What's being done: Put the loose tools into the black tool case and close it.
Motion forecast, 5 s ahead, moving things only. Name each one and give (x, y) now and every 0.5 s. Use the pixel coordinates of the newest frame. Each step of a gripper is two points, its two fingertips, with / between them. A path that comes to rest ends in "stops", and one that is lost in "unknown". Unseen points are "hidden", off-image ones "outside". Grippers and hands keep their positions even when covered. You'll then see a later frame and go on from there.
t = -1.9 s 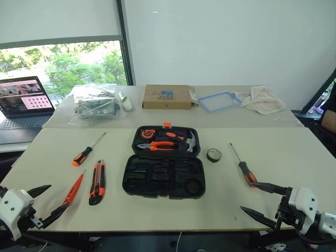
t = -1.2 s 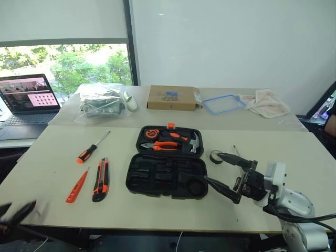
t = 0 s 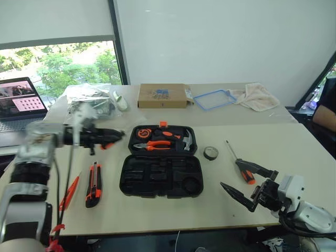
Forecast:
black and orange screwdriver: (113, 140) (147, 161) (152, 160) (155, 157) (155, 158) (154, 159) (153, 160) (156, 161) (154, 160) (149, 161) (150, 161)
black and orange screwdriver: (242, 164) (238, 163) (242, 164) (242, 164) (241, 164) (239, 163) (237, 164) (240, 165) (242, 162) (191, 146) (178, 160)
orange voltage tester pen: (69, 194) (66, 195) (70, 193) (69, 194) (69, 194) (68, 195) (67, 197) (70, 196) (69, 196) (61, 201) (63, 200)
orange and black utility knife: (94, 185) (92, 187) (95, 185) (94, 185) (94, 186) (93, 188) (92, 189) (95, 188) (93, 188) (87, 192) (88, 192)
black tape roll: (211, 153) (208, 152) (211, 153) (211, 153) (211, 153) (209, 153) (207, 154) (209, 155) (208, 153) (203, 152) (204, 153)
left gripper: (124, 133)/(122, 138) (148, 159)/(146, 164) (153, 158)/(151, 162) (159, 156)/(158, 159) (155, 153)/(155, 158) (143, 149)/(143, 159) (120, 153)/(124, 171) (109, 165)/(114, 186) (111, 166)/(117, 188) (107, 165)/(115, 187) (107, 168)/(115, 189)
right gripper: (235, 161)/(220, 182) (236, 163)/(221, 184) (235, 165)/(219, 187) (231, 168)/(216, 189) (235, 171)/(219, 193) (260, 181)/(242, 201) (287, 193)/(265, 209) (258, 161)/(240, 171) (251, 166)/(244, 171) (200, 144)/(197, 155) (187, 157)/(188, 165)

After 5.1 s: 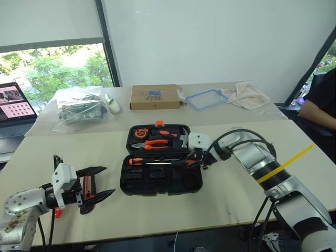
black and orange screwdriver: (176, 163) (173, 164) (174, 165) (170, 166) (168, 166) (171, 166) (173, 166) (175, 167) (172, 167) (172, 168) (176, 167)
orange voltage tester pen: (64, 200) (64, 200) (64, 200) (61, 202) (59, 203) (61, 202) (65, 200) (67, 197) (63, 201) (50, 206) (93, 167)
left gripper: (107, 168)/(116, 190) (107, 168)/(116, 190) (106, 167)/(116, 188) (105, 169)/(114, 189) (100, 169)/(111, 190) (76, 180)/(91, 197) (27, 205)/(49, 216) (6, 217)/(32, 219) (46, 198)/(68, 199) (56, 195)/(58, 197) (97, 156)/(100, 160)
right gripper: (185, 159)/(186, 167) (182, 160)/(183, 168) (184, 151)/(185, 163) (175, 158)/(174, 163) (168, 159)/(166, 161) (179, 155)/(177, 158) (212, 159)/(212, 161) (204, 165)/(199, 192) (192, 156)/(186, 186) (191, 156)/(185, 186) (197, 156)/(190, 183)

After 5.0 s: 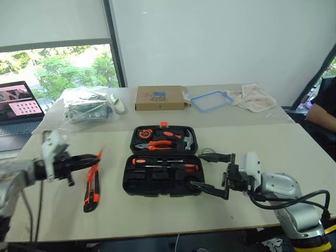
black tool case: (164, 161) (171, 159) (169, 159) (166, 159) (164, 159) (164, 158) (163, 158) (162, 158) (163, 161) stops
black and orange screwdriver: (153, 161) (160, 160) (159, 159) (156, 159) (154, 159) (153, 158) (152, 158) (152, 158) (153, 162) stops
orange voltage tester pen: (93, 167) (146, 162) (159, 166) (156, 166) (153, 166) (151, 164) (147, 165) (146, 166) (146, 172) stops
orange and black utility knife: (92, 189) (99, 184) (97, 184) (94, 186) stops
black tape roll: (208, 154) (215, 155) (213, 154) (211, 153) stops
left gripper: (97, 156)/(100, 160) (149, 157)/(150, 162) (162, 164)/(160, 169) (161, 164)/(159, 169) (158, 163)/(156, 168) (156, 162)/(154, 166) (153, 162)/(150, 166) (151, 165)/(149, 169) (144, 164)/(150, 176) (146, 165)/(149, 174) (148, 167)/(147, 172)
right gripper: (197, 156)/(190, 183) (215, 171)/(208, 196) (226, 178)/(217, 204) (226, 180)/(218, 205) (224, 179)/(216, 204) (222, 177)/(213, 202) (220, 175)/(212, 200) (218, 173)/(210, 198) (219, 176)/(211, 201) (218, 174)/(210, 199) (217, 172)/(209, 197)

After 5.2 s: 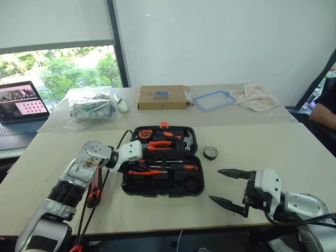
black tool case: (163, 161) (162, 162) (162, 162) (162, 163) (161, 162) (159, 163) (156, 164) (161, 163) (163, 163) (162, 163) (160, 163)
black and orange screwdriver: (153, 162) (152, 162) (151, 163) (151, 163) (151, 163) (149, 164) (146, 164) (151, 163) (153, 163) (152, 164) (150, 164)
black and orange screwdriver: (176, 167) (175, 168) (174, 169) (174, 169) (173, 169) (171, 169) (168, 169) (173, 169) stops
orange voltage tester pen: (146, 173) (146, 173) (144, 174) (144, 174) (144, 174) (142, 175) (139, 176) (144, 174) (147, 174) (146, 174) (144, 174)
orange and black utility knife: (94, 186) (94, 187) (93, 188) (92, 189) (92, 189) (89, 191) (86, 193) (92, 189) (103, 170) (131, 166) (140, 176)
black tape roll: (211, 153) (210, 153) (209, 153) (208, 153) (208, 153) (206, 153) (203, 153) (208, 154) (210, 155) (210, 155) (208, 154)
left gripper: (149, 167)/(146, 171) (149, 168)/(147, 171) (148, 169)/(146, 172) (148, 172)/(146, 175) (137, 176)/(139, 180) (108, 178)/(118, 181) (79, 180)/(98, 183) (89, 185)/(102, 184) (102, 166)/(110, 171) (129, 159)/(131, 171) (136, 169)/(138, 181)
right gripper: (217, 171)/(208, 196) (216, 170)/(207, 194) (215, 169)/(206, 193) (215, 169)/(206, 193) (213, 169)/(205, 193) (209, 166)/(202, 191) (205, 163)/(199, 190) (201, 164)/(195, 190) (209, 164)/(202, 191) (215, 165)/(207, 192) (216, 164)/(207, 192)

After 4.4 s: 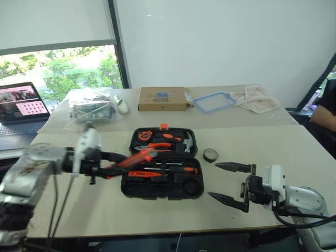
black tool case: (163, 163) (161, 163) (159, 163) (161, 163) (161, 163) (160, 163) (162, 164) (162, 164) (161, 164) (156, 164) (153, 165)
black and orange screwdriver: (153, 164) (151, 164) (148, 163) (151, 163) (151, 163) (150, 164) (152, 164) (152, 164) (151, 164) (146, 165) (143, 165)
black and orange screwdriver: (175, 170) (173, 169) (171, 169) (173, 169) (173, 169) (172, 169) (174, 169) (174, 169) (173, 170) (168, 170) (166, 170)
orange voltage tester pen: (146, 174) (144, 174) (142, 174) (145, 174) (145, 174) (144, 175) (145, 174) (145, 174) (145, 175) (140, 176) (137, 177)
orange and black utility knife: (129, 164) (138, 174) (148, 183) (153, 185) (154, 187) (153, 188) (154, 187) (154, 187) (153, 188) (148, 189) (146, 190)
black tape roll: (211, 155) (208, 154) (206, 153) (208, 154) (208, 154) (207, 154) (208, 155) (208, 155) (208, 155) (203, 153) (201, 152)
left gripper: (127, 157)/(130, 170) (134, 167)/(137, 179) (142, 177)/(144, 189) (147, 177)/(148, 192) (149, 177)/(150, 190) (151, 181)/(151, 185) (155, 182)/(156, 185) (155, 182)/(156, 185) (148, 182)/(150, 186) (113, 164)/(119, 183) (108, 165)/(116, 186)
right gripper: (215, 165)/(207, 192) (215, 164)/(207, 192) (216, 164)/(207, 191) (215, 164)/(206, 191) (213, 165)/(205, 193) (212, 166)/(204, 194) (212, 166)/(204, 193) (213, 167)/(204, 194) (225, 169)/(215, 194) (234, 160)/(225, 181) (210, 152)/(206, 167)

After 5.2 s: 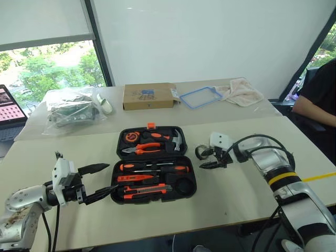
black tool case: (153, 165) (152, 164) (154, 164) (156, 163) (157, 164) (156, 164) (162, 162) (158, 163) (160, 166) (164, 172) (166, 178)
black and orange screwdriver: (142, 166) (142, 165) (144, 165) (146, 164) (147, 164) (146, 164) (152, 163) (148, 163) (149, 167) (152, 173) (154, 178)
black and orange screwdriver: (165, 170) (165, 169) (166, 169) (169, 169) (169, 169) (169, 169) (174, 168) (170, 168) (172, 171) (176, 177) (178, 183)
orange voltage tester pen: (136, 178) (136, 177) (137, 176) (140, 176) (141, 176) (140, 176) (146, 174) (141, 175) (143, 179) (146, 186) (148, 192)
orange and black utility knife: (145, 191) (145, 190) (146, 189) (149, 188) (149, 188) (149, 188) (154, 187) (150, 188) (152, 193) (156, 201) (158, 208)
black tape roll: (202, 152) (190, 161) (187, 169) (189, 178) (188, 183) (187, 184) (192, 183) (188, 183) (191, 186) (196, 194) (200, 201)
left gripper: (110, 164)/(118, 185) (111, 167)/(119, 189) (112, 171)/(119, 194) (112, 175)/(120, 198) (112, 177)/(119, 200) (107, 177)/(116, 198) (95, 169)/(108, 184) (110, 162)/(115, 166) (123, 164)/(124, 167) (114, 167)/(119, 170) (109, 160)/(119, 163)
right gripper: (201, 154)/(199, 167) (192, 164)/(189, 173) (189, 171)/(187, 180) (190, 176)/(189, 188) (188, 170)/(192, 187) (205, 161)/(204, 182) (216, 154)/(207, 172) (203, 151)/(200, 156) (194, 157)/(194, 159) (202, 157)/(200, 164) (211, 151)/(202, 162)

